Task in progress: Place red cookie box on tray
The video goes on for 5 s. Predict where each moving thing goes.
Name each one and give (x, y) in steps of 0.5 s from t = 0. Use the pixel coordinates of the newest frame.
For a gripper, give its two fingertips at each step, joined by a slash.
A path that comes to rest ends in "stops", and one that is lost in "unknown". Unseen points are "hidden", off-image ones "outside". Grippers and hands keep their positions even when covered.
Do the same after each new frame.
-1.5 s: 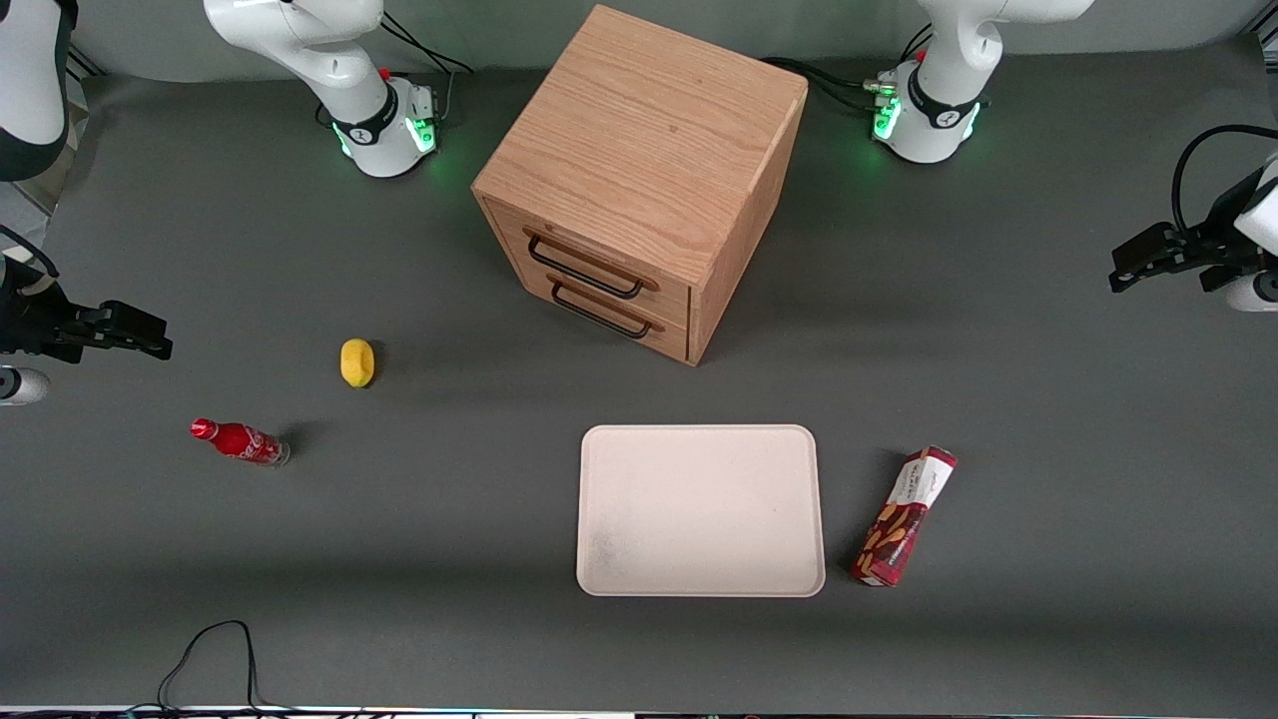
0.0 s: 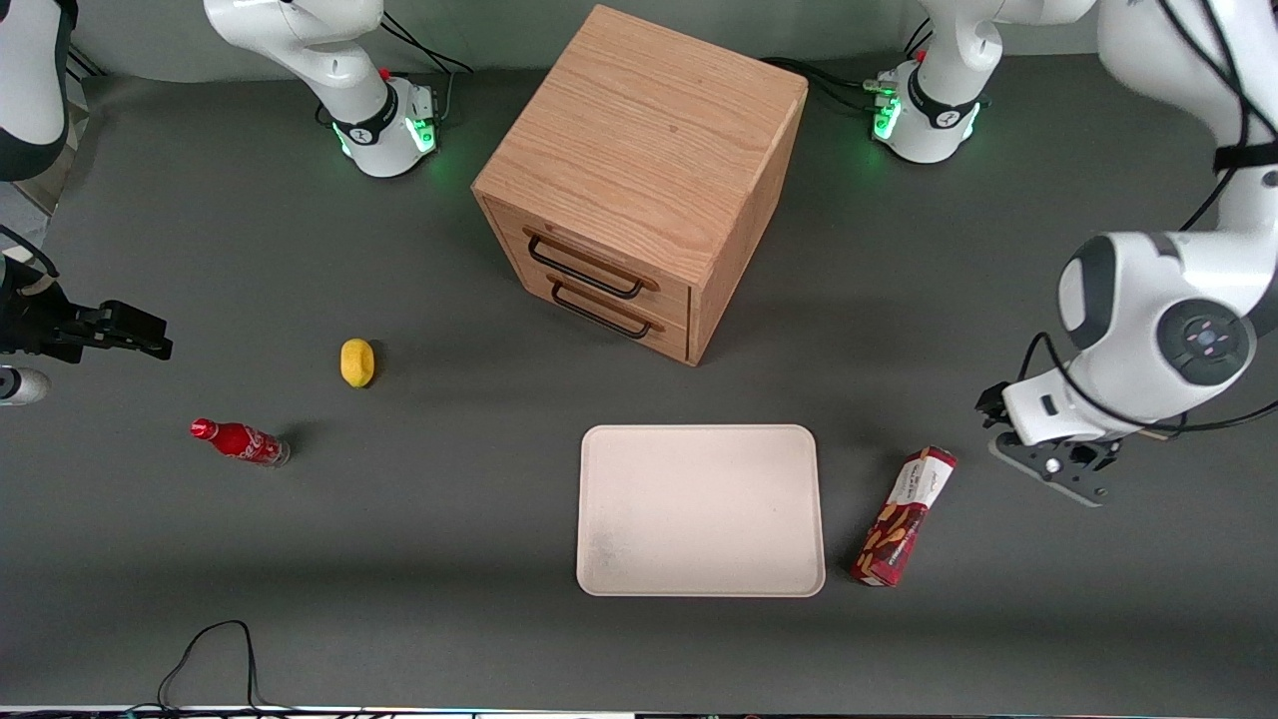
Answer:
red cookie box: (905, 517) (905, 517) (905, 517) (906, 518) (912, 524) (934, 525) (913, 473) (812, 484) (791, 503) stops
right gripper: (1004, 439)/(1050, 463) (956, 463)/(1001, 484) (908, 487)/(951, 505) (893, 500)/(931, 517) (903, 502)/(935, 514) (932, 498)/(964, 509) (917, 439)/(940, 451) (796, 476)/(830, 476) (780, 495)/(813, 493) (900, 453)/(944, 450) (1019, 411)/(1075, 406)

